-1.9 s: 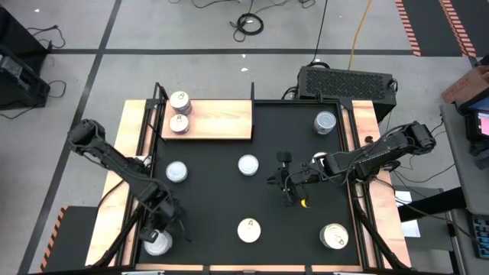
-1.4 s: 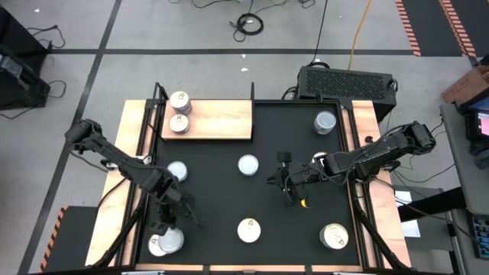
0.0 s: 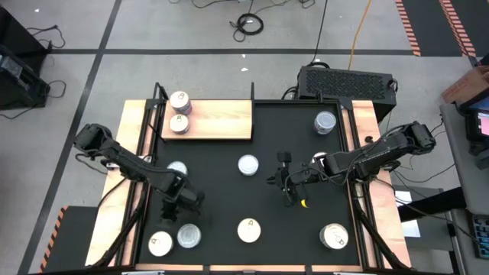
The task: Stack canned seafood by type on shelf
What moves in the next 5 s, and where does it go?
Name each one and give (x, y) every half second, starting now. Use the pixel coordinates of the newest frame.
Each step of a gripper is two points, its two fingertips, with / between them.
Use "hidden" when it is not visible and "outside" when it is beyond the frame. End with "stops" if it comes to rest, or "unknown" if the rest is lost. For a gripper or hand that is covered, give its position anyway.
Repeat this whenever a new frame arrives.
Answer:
gold pull-tab can: (160, 244) (160, 244) (160, 244) (160, 244) (161, 243) (163, 242) (195, 210) (212, 158) (203, 140) (194, 121) (193, 110)
left gripper: (170, 222)/(194, 215) (158, 234)/(182, 230) (153, 240)/(177, 238) (151, 241)/(172, 242) (152, 240)/(172, 241) (153, 238)/(173, 240) (184, 209)/(203, 201) (203, 163)/(215, 147) (197, 147)/(205, 129) (190, 130)/(196, 111) (190, 119)/(195, 101)

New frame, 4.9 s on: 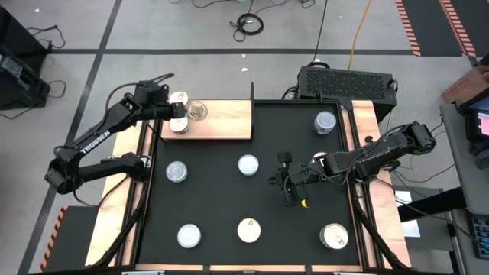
gold pull-tab can: (196, 111) (181, 108) (180, 116) (176, 118) (178, 120) hidden hidden hidden (179, 121) stops
left gripper: (193, 120)/(198, 101) (178, 118)/(183, 99) (176, 125)/(183, 107) (173, 128)/(180, 109) (173, 131)/(183, 108) (178, 134)/(186, 114) (183, 138)/(190, 119) (192, 145)/(198, 129) (201, 156)/(209, 139) stops

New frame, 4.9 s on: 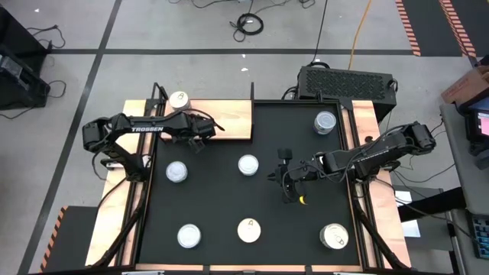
left gripper: (196, 151)/(205, 136) (208, 161)/(216, 142) (225, 176)/(229, 153) (241, 188)/(241, 165) (283, 185)/(286, 161) (304, 180)/(307, 157) (315, 177)/(318, 153) (317, 175)/(320, 152) (318, 173)/(322, 152) (316, 168)/(321, 147) (314, 166)/(319, 145)
right gripper: (267, 179)/(267, 175) (269, 179)/(269, 175) (279, 176)/(279, 171) (299, 172)/(299, 167) (318, 174)/(318, 169) (322, 169)/(322, 164) (321, 163)/(321, 159) stops

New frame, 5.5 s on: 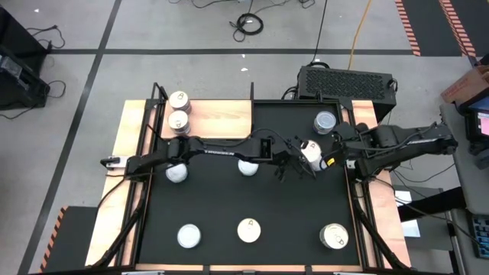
pale pull-tab can: (310, 150) (291, 137) (262, 130) (235, 122) (228, 106) stops
left gripper: (307, 161)/(313, 141) (289, 148)/(294, 128) (260, 140)/(264, 120) (234, 133)/(236, 113) (229, 117)/(228, 97) (230, 116)/(229, 97) (231, 117)/(230, 97) (231, 117)/(231, 97) (231, 118)/(230, 96) (231, 120)/(230, 95) (232, 128)/(232, 103)
right gripper: (325, 156)/(325, 151) (327, 155)/(327, 150) (327, 155)/(327, 150) (324, 155)/(324, 151) (315, 157)/(316, 151) (312, 154)/(313, 148) (308, 151)/(309, 145) stops

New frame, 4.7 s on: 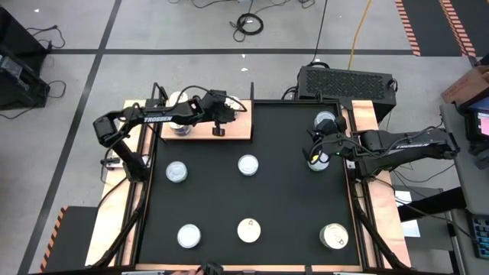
left gripper: (231, 121)/(230, 95) (233, 135)/(234, 110) (235, 149)/(237, 126) (238, 160)/(241, 138) (246, 162)/(248, 139) (248, 160)/(245, 137) stops
right gripper: (307, 150)/(309, 144) (307, 148)/(308, 141) (306, 146)/(308, 139) (306, 143)/(308, 134) (309, 137)/(314, 122) (313, 134)/(319, 116) (316, 132)/(324, 114) (316, 132)/(325, 114) (318, 131)/(325, 113) (315, 133)/(322, 114) (314, 133)/(320, 115)

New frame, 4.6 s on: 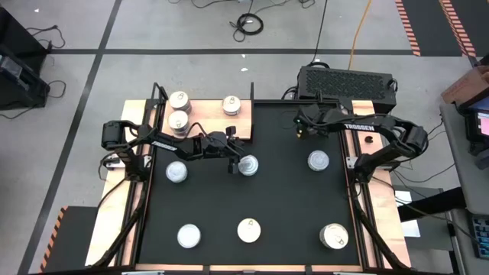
silver can with plain lid: (318, 160) (318, 160) (318, 160) (318, 160) (318, 160) (318, 160) (318, 160) (318, 160) (318, 163) (320, 171) (320, 174)
gold pull-tab can: hidden hidden hidden hidden (322, 126) hidden (322, 126) (321, 128) (317, 138) (310, 154) (300, 164)
left gripper: (247, 159)/(244, 137) (247, 159)/(244, 137) (247, 159)/(244, 137) (247, 159)/(244, 137) (249, 160)/(247, 138) (262, 165)/(261, 142) (279, 166)/(281, 143) (281, 170)/(284, 147) (279, 173)/(283, 150) (275, 182)/(283, 159) (275, 189)/(285, 168)
right gripper: (315, 133)/(321, 115) (314, 133)/(320, 115) (313, 134)/(319, 116) (308, 137)/(313, 119) (299, 143)/(304, 125) (302, 142)/(307, 122) (312, 132)/(327, 119) (310, 131)/(330, 124) (307, 140)/(327, 133) (300, 156)/(319, 148) (290, 166)/(310, 159)

